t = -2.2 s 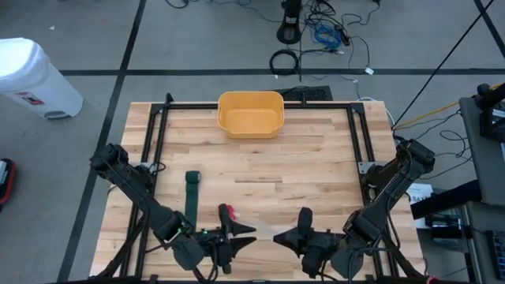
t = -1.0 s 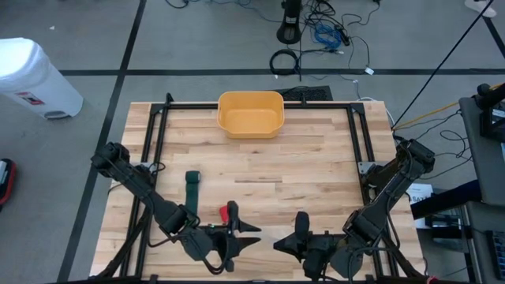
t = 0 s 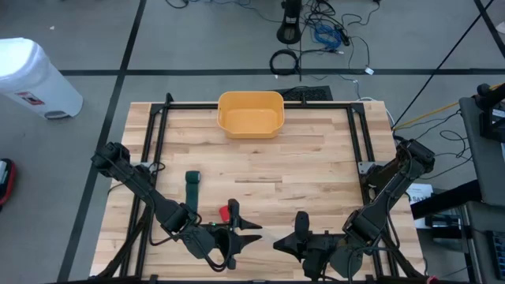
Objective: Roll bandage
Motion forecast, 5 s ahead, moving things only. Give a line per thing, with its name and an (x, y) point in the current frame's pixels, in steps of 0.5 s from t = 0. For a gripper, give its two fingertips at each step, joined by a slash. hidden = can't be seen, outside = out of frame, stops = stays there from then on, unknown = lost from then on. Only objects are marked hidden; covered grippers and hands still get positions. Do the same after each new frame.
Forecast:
clear plastic bag: (268, 235) (269, 236) (270, 237) (270, 238) (271, 239) (272, 239) (273, 239) (276, 232) (284, 216) (289, 205) (294, 209)
robot's left gripper: (262, 228)/(261, 236) (262, 228)/(261, 236) (262, 230)/(261, 238) (265, 228)/(263, 237) (265, 231)/(264, 239) (270, 231)/(268, 240) (271, 236)/(269, 242) (271, 231)/(271, 232) (268, 206)/(268, 206) (267, 195)/(267, 196) (267, 204)/(267, 204)
robot's right gripper: (274, 246)/(274, 246) (274, 247)/(274, 247) (274, 247)/(274, 247) (274, 247)/(274, 247) (274, 248)/(274, 248) (274, 248)/(274, 248) (274, 248)/(274, 248) (274, 242)/(274, 241) (275, 234)/(275, 229) (270, 224)/(271, 218) (272, 199)/(273, 195)

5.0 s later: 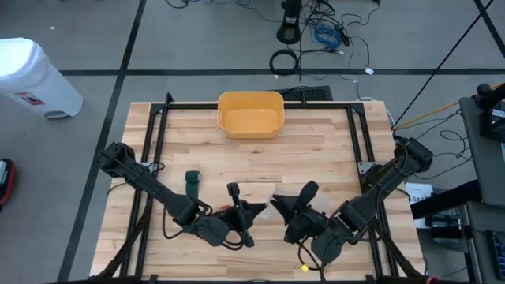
clear plastic bag: (294, 209) (291, 210) (289, 210) (289, 211) (279, 213) (279, 204) (278, 209) (278, 211) (278, 213) (278, 214) (275, 216)
robot's left gripper: (267, 204)/(267, 204) (267, 200)/(267, 201) (267, 201)/(267, 201) (267, 203)/(267, 204) (262, 208)/(262, 209) (262, 197)/(262, 197) (261, 202)/(261, 203) (261, 206)/(262, 206) (261, 209)/(261, 209) (261, 209)/(261, 209) (256, 218)/(257, 222)
robot's right gripper: (272, 199)/(273, 195) (266, 220)/(266, 217) (259, 211)/(260, 208) (262, 207)/(263, 204) (268, 223)/(269, 219) (265, 214)/(266, 208) (269, 211)/(270, 203) (269, 214)/(271, 205) (269, 223)/(269, 213) (267, 215)/(267, 214) (268, 213)/(268, 213)

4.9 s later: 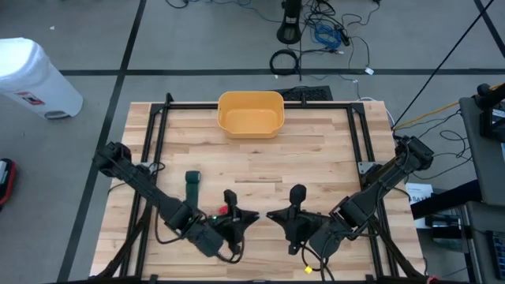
clear plastic bag: (275, 215) (272, 221) (272, 221) (274, 223) (276, 225) (277, 221) (280, 211) (282, 201) (285, 196) (289, 192) (290, 193)
robot's left gripper: (259, 214)/(259, 217) (256, 218)/(256, 222) (258, 219)/(259, 224) (261, 224)/(261, 229) (263, 224)/(263, 229) (263, 222)/(263, 222) (257, 195)/(257, 196) (262, 190)/(262, 190) (262, 191)/(262, 191) (262, 193)/(262, 193) (262, 196)/(262, 196)
robot's right gripper: (268, 214)/(268, 214) (271, 220)/(271, 220) (271, 220)/(271, 220) (274, 233)/(274, 233) (274, 234)/(274, 234) (274, 237)/(274, 237) (276, 216)/(277, 209) (267, 220)/(268, 214) (262, 207)/(263, 202) (264, 197)/(265, 192) (265, 204)/(265, 199)

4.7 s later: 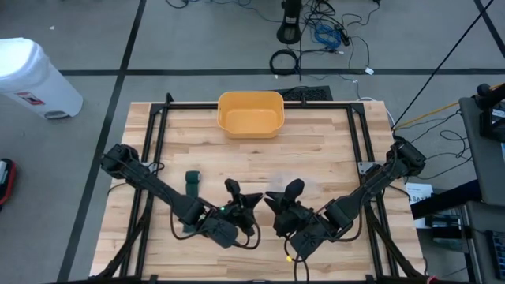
clear plastic bag: (290, 190) (290, 195) (284, 200) (284, 199) (284, 194) (284, 186) (280, 174) (262, 173) (272, 175) (268, 179) (266, 183)
robot's left gripper: (262, 195)/(262, 195) (262, 196)/(262, 196) (262, 195)/(262, 196) (263, 196)/(263, 197) (263, 197)/(263, 197) (261, 200)/(261, 200) (263, 204)/(263, 205) (264, 206)/(264, 206) (261, 200)/(261, 201) (244, 181)/(244, 181) (242, 181)/(242, 181)
robot's right gripper: (265, 197)/(266, 192) (266, 204)/(266, 199) (269, 212)/(269, 208) (262, 208)/(262, 205) (264, 204)/(264, 201) (266, 201)/(265, 198) (269, 197)/(268, 195) (265, 198)/(264, 198) (264, 199)/(264, 199) stops

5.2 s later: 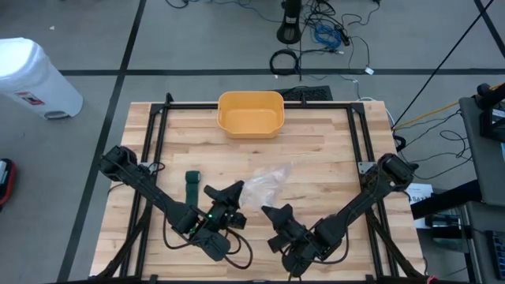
robot's right gripper: (263, 207)/(263, 207) (264, 215)/(264, 214) (262, 230)/(263, 226) (240, 231)/(242, 223) (235, 225)/(239, 214) (230, 223)/(233, 211) (230, 220)/(232, 209) (231, 213)/(234, 202) (231, 210)/(234, 202) (230, 207)/(231, 204) (236, 217)/(236, 217)

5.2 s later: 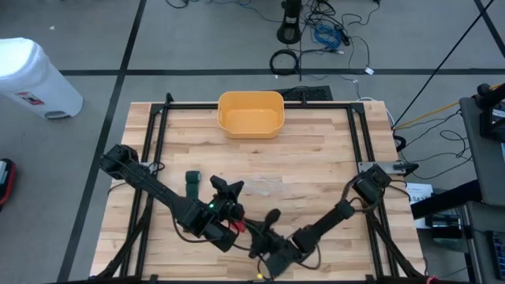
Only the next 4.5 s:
clear plastic bag: (263, 186) (264, 183) (264, 184) (264, 185) (264, 185) (255, 165) (251, 160) (258, 169) (261, 172) (265, 178)
red bandage roll: (237, 225) (251, 220) (256, 214) (255, 202) (254, 197) (255, 196) (255, 197) (255, 197) stops
robot's right gripper: (243, 219)/(243, 218) (261, 218)/(261, 218) (263, 213)/(263, 212) (262, 197)/(262, 197) (261, 194)/(261, 194) (262, 194)/(262, 194) (262, 194)/(263, 194) (263, 195)/(263, 194) (263, 196)/(263, 196) (262, 200)/(263, 199)

